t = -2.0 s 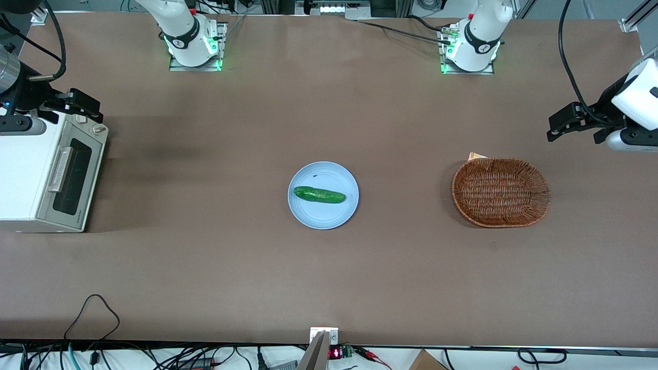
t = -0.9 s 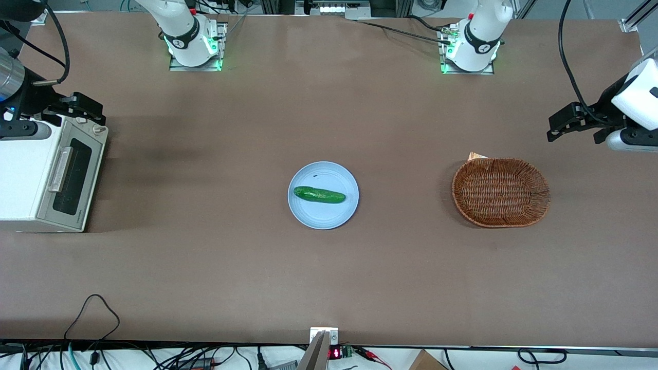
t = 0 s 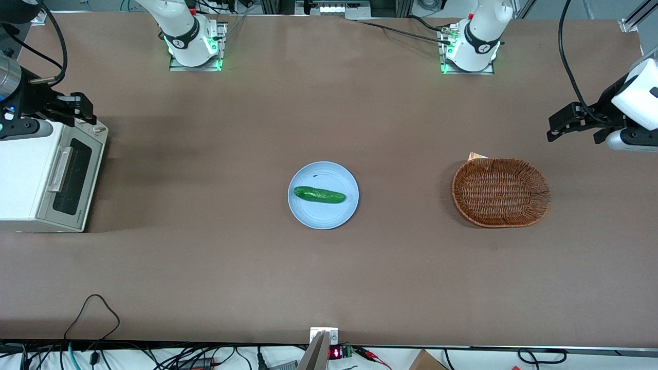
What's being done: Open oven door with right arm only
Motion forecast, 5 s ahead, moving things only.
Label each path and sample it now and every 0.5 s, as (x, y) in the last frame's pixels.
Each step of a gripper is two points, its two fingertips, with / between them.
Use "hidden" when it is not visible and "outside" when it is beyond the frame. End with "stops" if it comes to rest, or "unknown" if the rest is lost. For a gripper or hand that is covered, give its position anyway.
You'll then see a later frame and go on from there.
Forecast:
gripper: (73, 123)/(95, 121) (85, 120)/(86, 120) (61, 126)/(62, 126) (26, 155)/(27, 155) (22, 167)/(23, 167) (46, 165)/(46, 165) (56, 167)/(56, 167) (56, 168)/(56, 168) (58, 169)/(58, 169) (59, 170)/(59, 170) (63, 172)/(63, 173)

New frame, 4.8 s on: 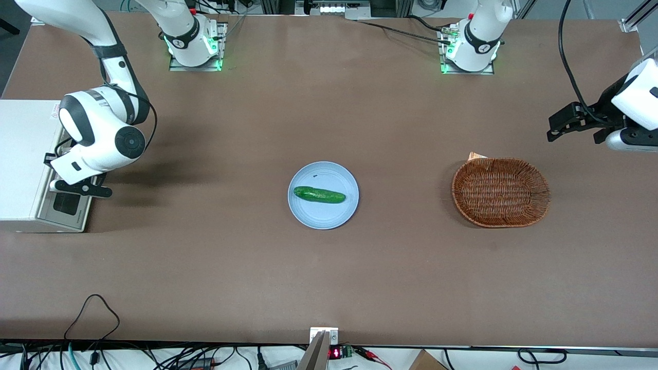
toaster oven door: (72, 177) (78, 177) (85, 178) (93, 180) (98, 182) (101, 183) (104, 184) (108, 185) (112, 186) stops
gripper: (60, 171)/(60, 171) (71, 176)/(71, 176) (86, 180)/(86, 180) (100, 182)/(101, 182) (109, 184)/(110, 184) (114, 185)/(115, 185) (120, 186)/(120, 186) (131, 190)/(132, 190) (137, 193)/(138, 193) (140, 194)/(140, 194) (152, 190)/(152, 190)

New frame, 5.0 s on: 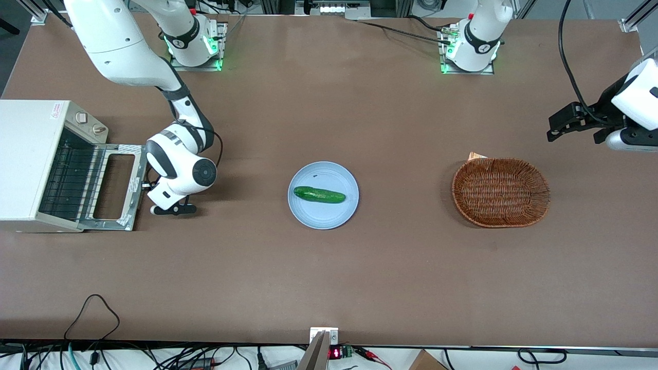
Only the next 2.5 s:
gripper: (152, 190)/(152, 190) (161, 183)/(162, 183) (147, 166)/(169, 170) (91, 154)/(126, 159) (50, 130)/(88, 133) (45, 122)/(87, 121)

